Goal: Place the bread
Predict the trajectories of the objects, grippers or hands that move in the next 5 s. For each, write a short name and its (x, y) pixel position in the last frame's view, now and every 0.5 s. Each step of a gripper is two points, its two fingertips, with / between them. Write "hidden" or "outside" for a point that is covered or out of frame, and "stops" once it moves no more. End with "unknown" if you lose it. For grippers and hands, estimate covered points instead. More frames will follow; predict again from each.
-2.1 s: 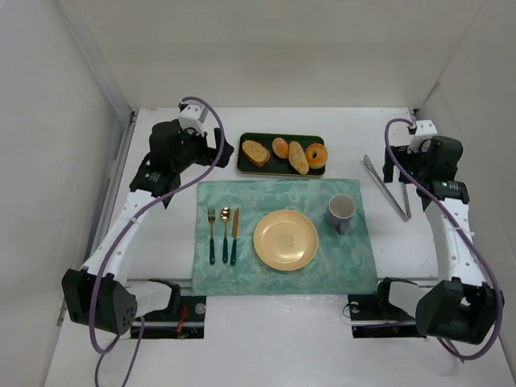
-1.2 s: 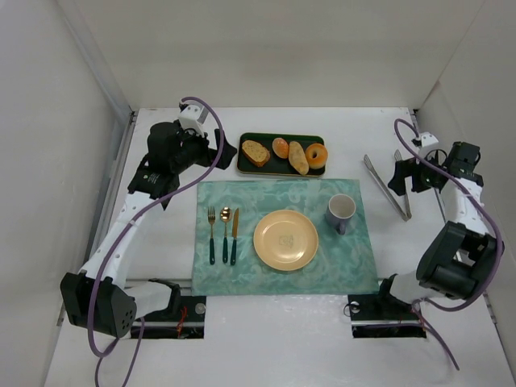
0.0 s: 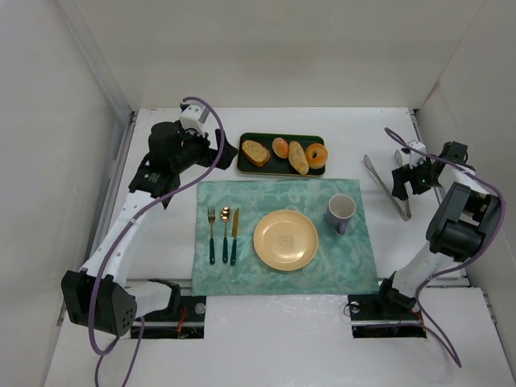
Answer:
metal tongs: (392, 187) (392, 187) (392, 187) (392, 187) (393, 185) (393, 185) (393, 185) (393, 185) (390, 178) (386, 169) (371, 140)
robot's right gripper: (393, 194)/(413, 184) (392, 199)/(410, 189) (391, 200)/(408, 192) (390, 200)/(408, 192) (389, 195)/(406, 188) (390, 196)/(407, 189) (390, 197)/(407, 189) (389, 197)/(405, 189) (392, 195)/(402, 191) (390, 181)/(401, 177) (377, 153)/(388, 147)

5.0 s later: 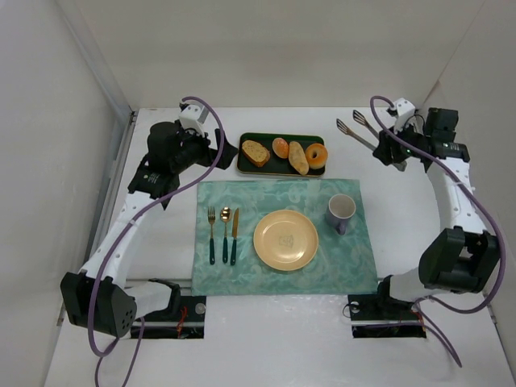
metal tongs: (371, 139) (323, 144) (309, 152) (302, 151) (297, 154) (298, 154) (297, 157) (300, 154) (308, 180) (317, 228) (318, 233)
small orange-brown bread roll: (281, 148) (281, 148) (281, 148) (281, 148) (281, 148) (280, 148) (278, 148) (276, 141) (278, 170) (284, 227) (284, 235)
robot's right gripper: (373, 153)/(384, 146) (323, 159)/(332, 150) (309, 161)/(318, 153) (307, 159)/(317, 152) (299, 164)/(309, 157) (302, 163)/(312, 155) (299, 168)/(307, 162) (305, 160)/(312, 153) (322, 197)/(326, 187) (335, 236)/(335, 225) (336, 241)/(335, 226)

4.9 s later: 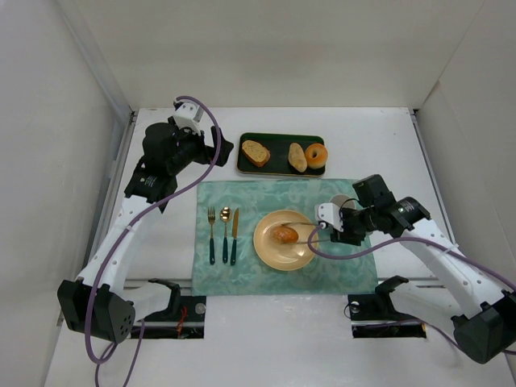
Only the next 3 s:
metal tongs: (318, 233) (318, 233) (326, 194) (385, 166) (397, 172) (392, 183) (390, 187)
robot's right gripper: (336, 240)/(335, 226) (337, 241)/(336, 225) (337, 208)/(342, 193) (389, 165)/(403, 159) (397, 183)/(410, 180) (389, 195)/(403, 192) (388, 200)/(404, 197)

